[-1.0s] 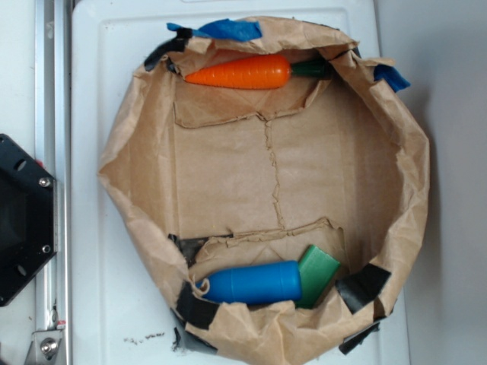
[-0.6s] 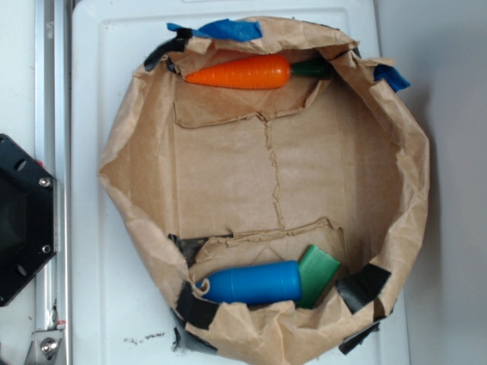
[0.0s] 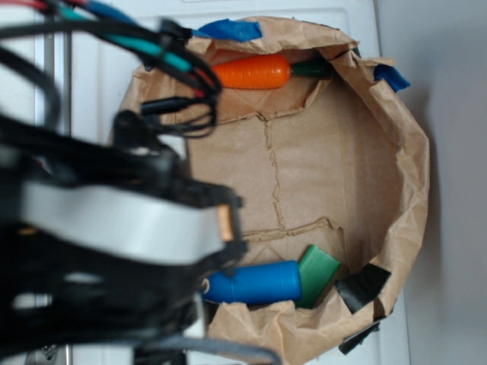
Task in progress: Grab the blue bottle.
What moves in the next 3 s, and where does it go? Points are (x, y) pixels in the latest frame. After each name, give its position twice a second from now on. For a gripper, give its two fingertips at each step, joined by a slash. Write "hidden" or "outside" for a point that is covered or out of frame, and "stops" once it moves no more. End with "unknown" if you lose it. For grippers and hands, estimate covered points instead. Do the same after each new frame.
blue plastic bottle: (248, 284) (248, 284) (248, 284) (251, 272) (257, 252) (262, 233) (266, 221)
green block: (311, 279) (311, 279) (311, 279) (311, 282) (311, 287) (311, 291) (310, 294)
robot's right gripper: (179, 165)/(192, 272) (223, 138)/(234, 222) (238, 175)/(241, 249) (259, 215)/(260, 286) (267, 247)/(267, 307) (264, 234)/(263, 289) (287, 145)/(296, 208)

